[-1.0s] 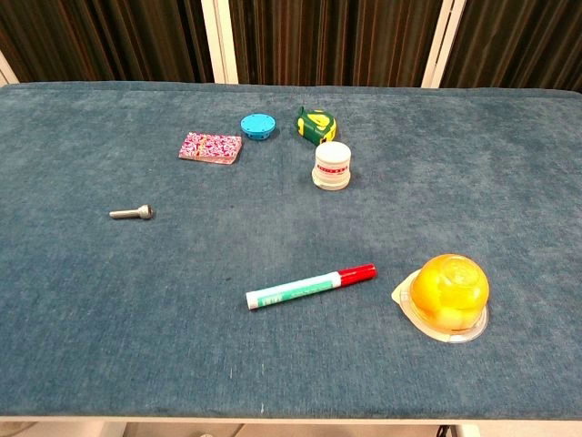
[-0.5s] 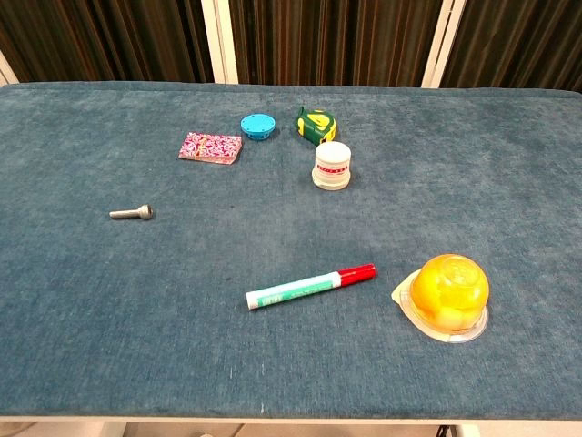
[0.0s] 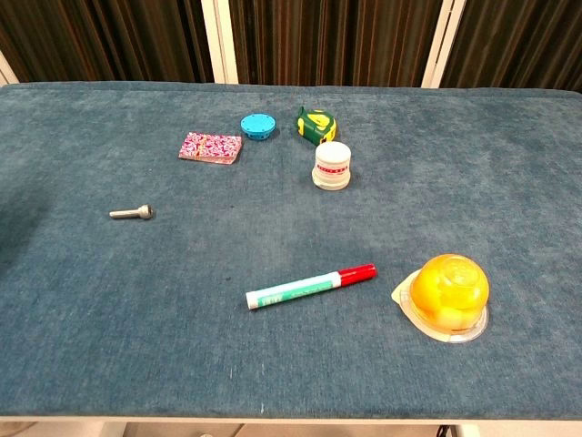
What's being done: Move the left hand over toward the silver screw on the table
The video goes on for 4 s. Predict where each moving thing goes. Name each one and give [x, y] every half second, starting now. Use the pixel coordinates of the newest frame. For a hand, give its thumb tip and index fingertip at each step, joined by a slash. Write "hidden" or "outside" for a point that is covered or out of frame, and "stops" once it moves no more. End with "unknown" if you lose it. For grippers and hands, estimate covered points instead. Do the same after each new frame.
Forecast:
silver screw: [133, 213] [133, 213] [133, 213] [133, 213] [133, 213] [133, 212] [117, 143] [97, 57] [85, 5]
left hand: outside [63, 222]/[88, 175] [105, 226]/[123, 193] [126, 226]/[139, 201] [133, 222]/[140, 204] [131, 218]/[137, 206] [113, 150]/[121, 137] [91, 66]/[101, 51] [78, 15]/[89, 0]

